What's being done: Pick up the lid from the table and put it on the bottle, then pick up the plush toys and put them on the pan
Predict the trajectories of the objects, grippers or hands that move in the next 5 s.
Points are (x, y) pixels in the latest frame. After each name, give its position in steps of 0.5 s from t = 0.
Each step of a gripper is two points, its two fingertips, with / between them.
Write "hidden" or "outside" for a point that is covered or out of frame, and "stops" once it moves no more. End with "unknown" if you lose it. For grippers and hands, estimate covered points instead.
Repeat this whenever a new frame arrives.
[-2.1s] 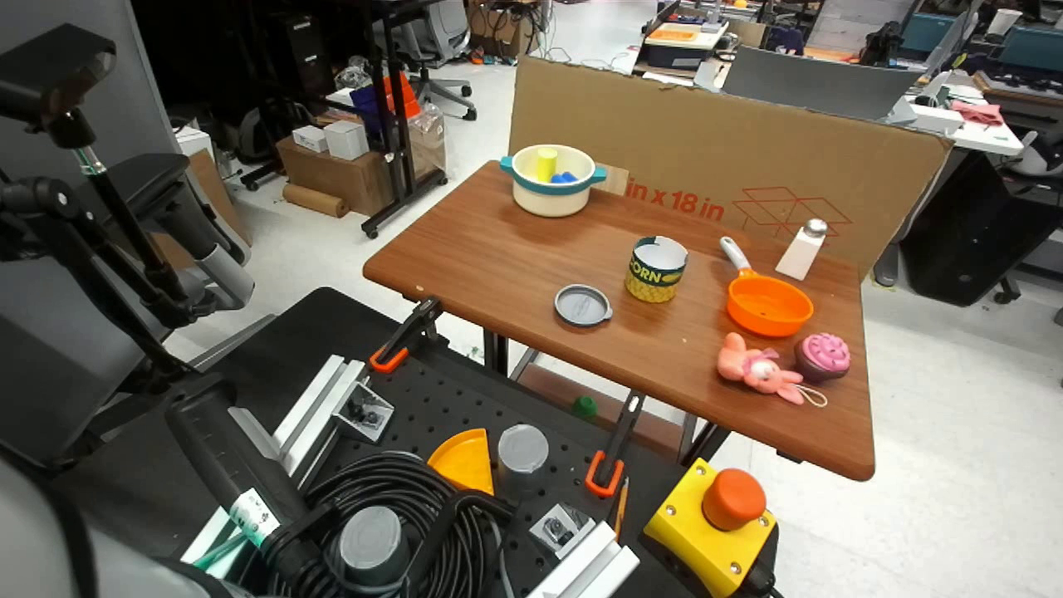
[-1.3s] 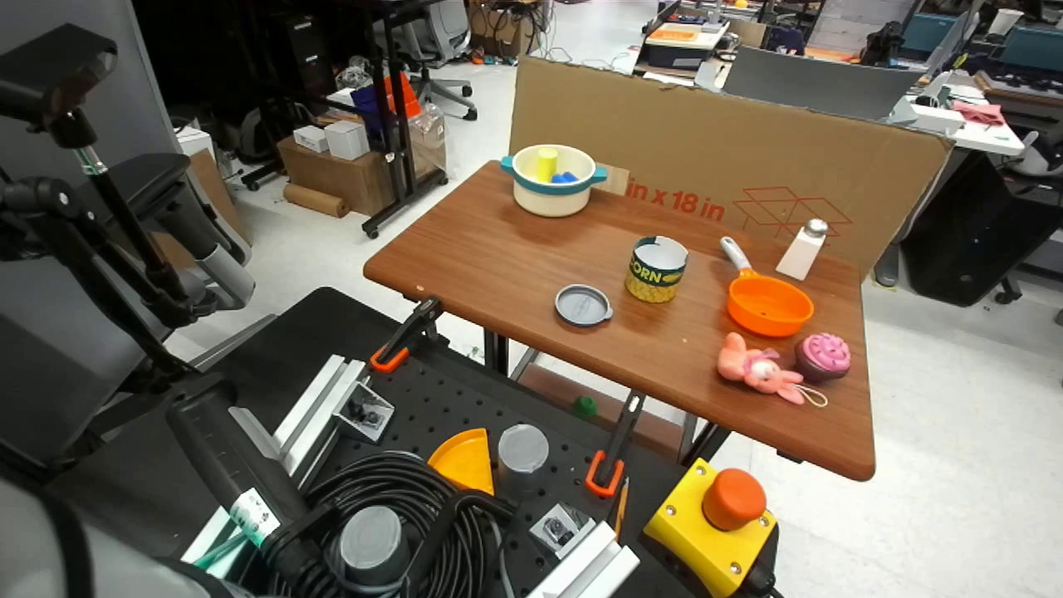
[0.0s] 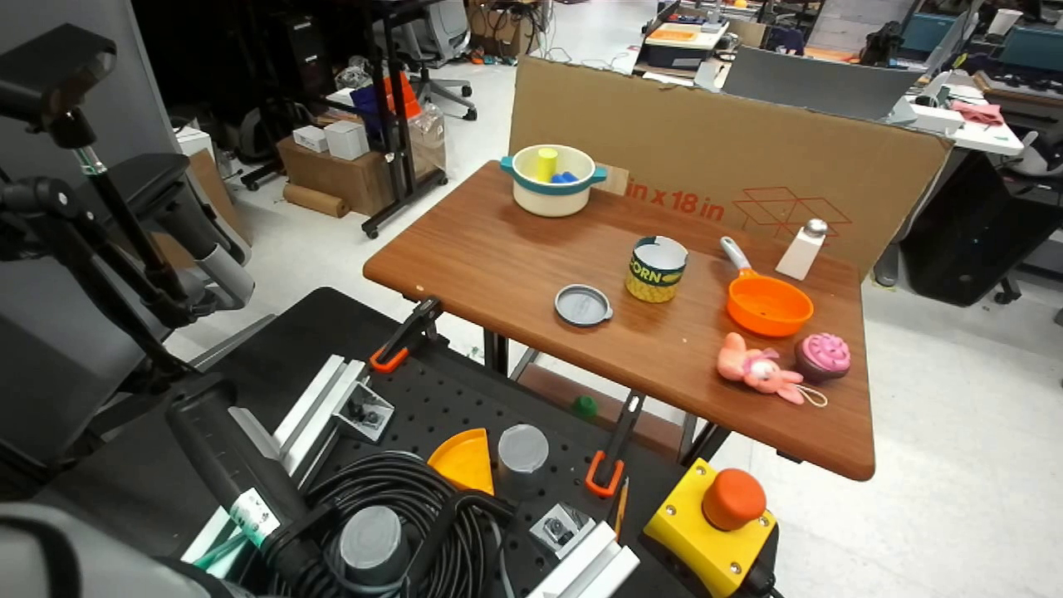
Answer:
gripper: outside outside outside outside (646, 45)/(573, 33) (659, 72)/(574, 72) (655, 113)/(566, 112) (645, 172)/(560, 164) (649, 228)/(575, 211) (648, 234)/(581, 215) (643, 236)/(578, 217)

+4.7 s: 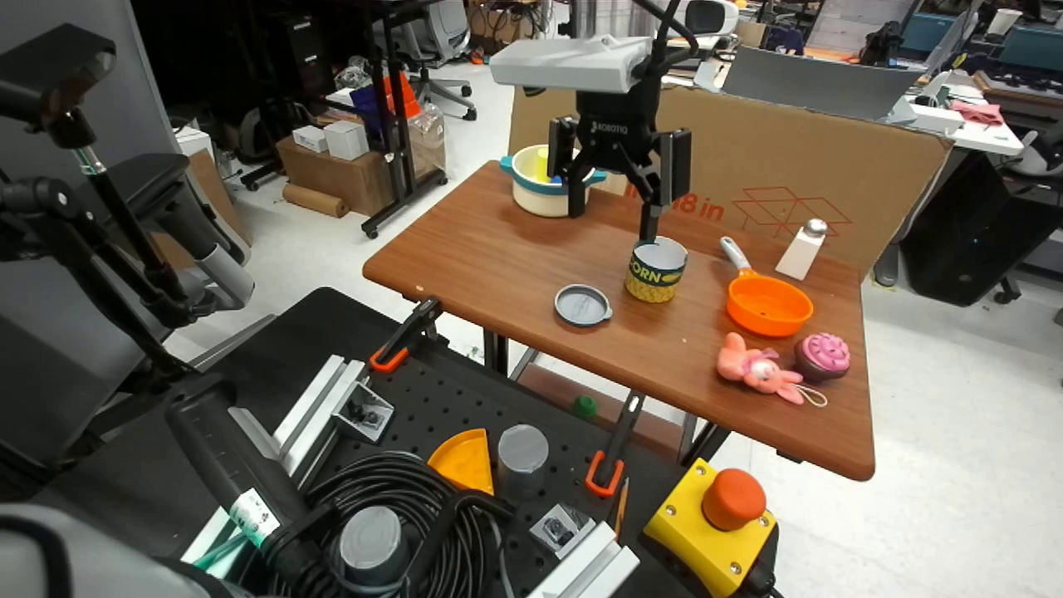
gripper: (647, 236)/(581, 217) (627, 234)/(564, 213) (619, 240)/(554, 221) (639, 250)/(571, 232) (638, 276)/(571, 256) (640, 297)/(574, 276) (635, 290)/(571, 269) (637, 266)/(576, 245) (638, 263)/(576, 243) (598, 248)/(536, 227) (597, 245)/(531, 225)

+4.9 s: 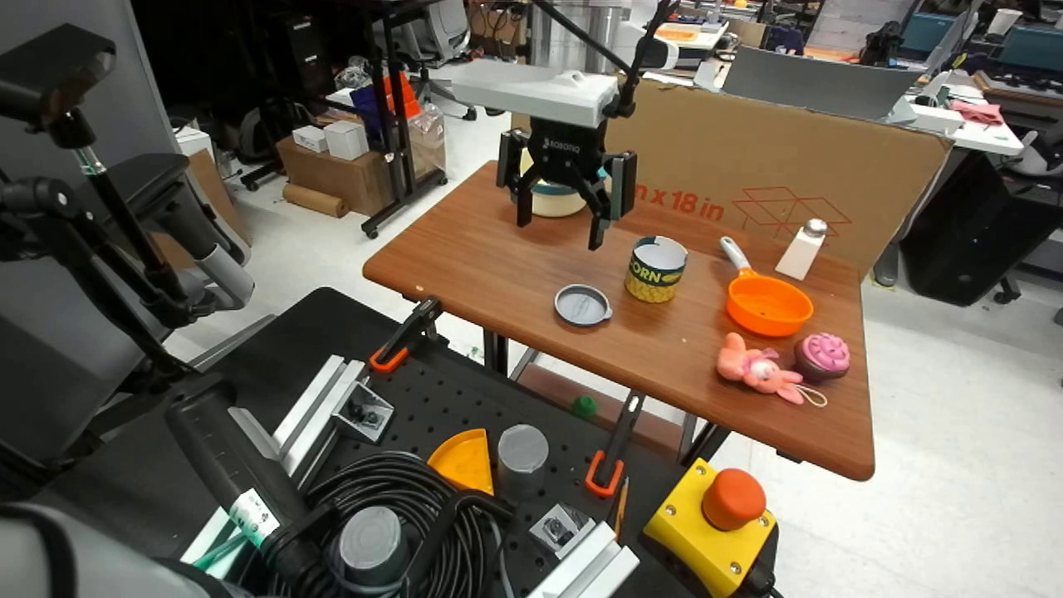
gripper: (594, 245)/(529, 225) (622, 248)/(553, 227) (655, 263)/(582, 244) (657, 278)/(584, 262) (652, 285)/(582, 275) (652, 276)/(583, 267) (636, 270)/(573, 255) (630, 269)/(565, 252) (630, 280)/(561, 264) stops

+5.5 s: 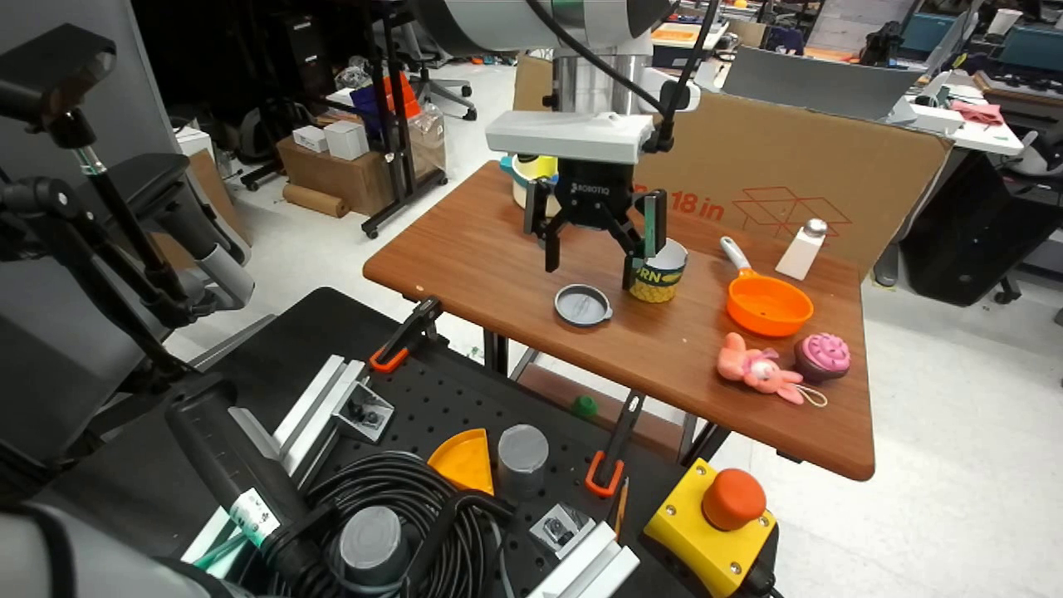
gripper: (627, 285)/(557, 270) (625, 290)/(556, 274) (626, 294)/(558, 280) (635, 288)/(565, 280) (631, 287)/(563, 279) (624, 300)/(557, 289) (621, 301)/(555, 291) (601, 301)/(561, 295) (584, 299)/(578, 298) stops

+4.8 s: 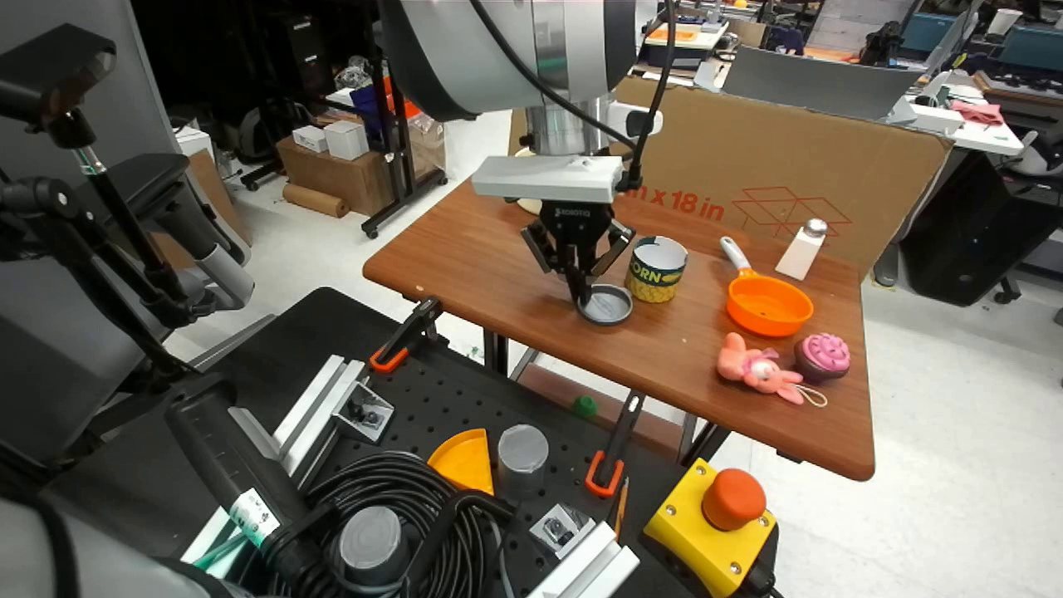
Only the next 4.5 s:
grey round lid: (605, 304) (600, 297) (596, 289) (599, 274) (612, 248) (630, 232) (644, 229) (647, 230) (639, 226) (646, 221)
gripper: (585, 297)/(579, 297) (582, 291)/(576, 290) (577, 283)/(571, 282) (577, 269)/(572, 268) (588, 243)/(582, 242) (608, 221)/(603, 220) (626, 223)/(620, 222) (626, 225)/(621, 224) (617, 219)/(612, 218) (621, 215)/(616, 214)

